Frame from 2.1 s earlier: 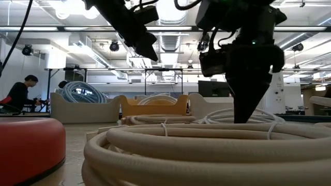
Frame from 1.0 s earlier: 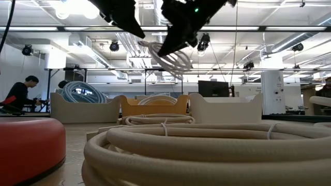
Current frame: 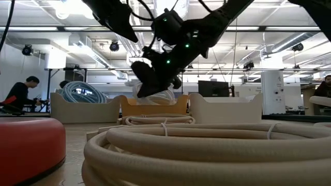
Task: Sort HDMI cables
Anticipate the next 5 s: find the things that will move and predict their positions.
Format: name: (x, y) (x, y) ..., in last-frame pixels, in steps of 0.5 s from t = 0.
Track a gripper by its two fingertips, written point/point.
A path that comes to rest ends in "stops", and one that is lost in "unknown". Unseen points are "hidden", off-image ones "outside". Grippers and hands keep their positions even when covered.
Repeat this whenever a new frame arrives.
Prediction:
beige coiled HDMI cable: (158, 122) (158, 122) (158, 122) (158, 122) (158, 122) (158, 122) (158, 121) (159, 120) (159, 118) (185, 84) (222, 84)
robot's left gripper: (131, 38)/(135, 40) (131, 38)/(135, 40) (130, 38)/(135, 41) (125, 43)/(128, 45) (121, 40)/(125, 42) (120, 41)/(124, 43) (118, 45)/(122, 47) (120, 44)/(123, 46) (120, 44)/(124, 45) (121, 43)/(124, 45) (122, 42)/(126, 43)
robot's right gripper: (138, 97)/(139, 97) (135, 100)/(139, 99) (147, 89)/(152, 88) (181, 68)/(184, 70) (181, 94)/(188, 98) (175, 107)/(183, 108) (181, 110)/(190, 112) (174, 128)/(183, 128) (180, 120)/(181, 120) (212, 63)/(213, 63) (237, 78)/(238, 78)

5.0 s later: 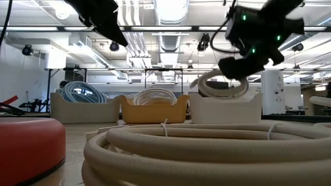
beige coiled HDMI cable: (222, 84) (225, 95) (225, 100) (225, 106) (223, 110) (223, 110) hidden hidden hidden (223, 110) (223, 110)
beige coiled HDMI cable: (217, 156) (217, 156) (217, 156) (217, 156) (217, 156) (217, 155) (218, 150) (222, 145) (230, 128) (207, 73) (211, 81)
robot's right gripper: (237, 78)/(238, 78) (237, 90)/(239, 89) (232, 87)/(238, 85) (209, 77)/(214, 75) (200, 64)/(201, 68) (191, 70)/(187, 79) (229, 105)/(215, 113) (221, 140)/(212, 140) (213, 129)/(212, 129) (211, 56)/(211, 55) (225, 70)/(226, 70)

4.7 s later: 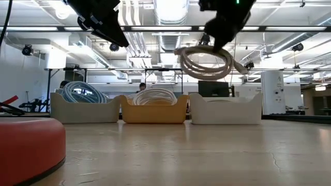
beige coiled HDMI cable: (208, 63) (214, 94) (216, 103) stops
beige coiled HDMI cable: hidden hidden hidden hidden hidden hidden hidden hidden (258, 72) (230, 73) (226, 87)
robot's left gripper: (122, 44)/(127, 44) (119, 50)/(124, 51) (120, 50)/(124, 51) (120, 50)/(125, 50) (121, 50)/(127, 49) (124, 47)/(130, 46) (124, 47)/(130, 46) (124, 47)/(130, 46) (131, 40)/(137, 39) (133, 38)/(139, 36) (132, 37)/(138, 36)
robot's right gripper: (215, 50)/(215, 50) (223, 83)/(223, 82) (218, 88)/(222, 84) (216, 64)/(218, 63) (325, 46)/(310, 52) outside outside outside (248, 55)/(248, 55) (222, 54)/(222, 54) (226, 80)/(226, 80)

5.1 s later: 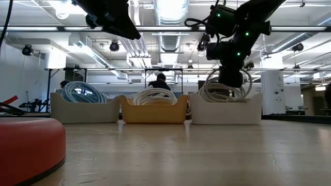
robot's left gripper: (132, 37)/(138, 37) (132, 38)/(138, 37) (132, 38)/(138, 37) (132, 38)/(138, 37) (131, 34)/(136, 33) (105, 28)/(108, 25) (90, 33)/(87, 29) (80, 33)/(76, 28) (79, 40)/(75, 36) (79, 45)/(75, 41) (80, 47)/(75, 44)
robot's right gripper: (221, 82)/(221, 82) (216, 85)/(216, 84) (214, 87)/(215, 85) (210, 75)/(212, 73) (222, 53)/(223, 53) (247, 29)/(245, 30) (278, 5)/(274, 7) (287, 7)/(284, 9) (287, 13)/(283, 15) (284, 38)/(280, 39) (283, 40)/(279, 41)

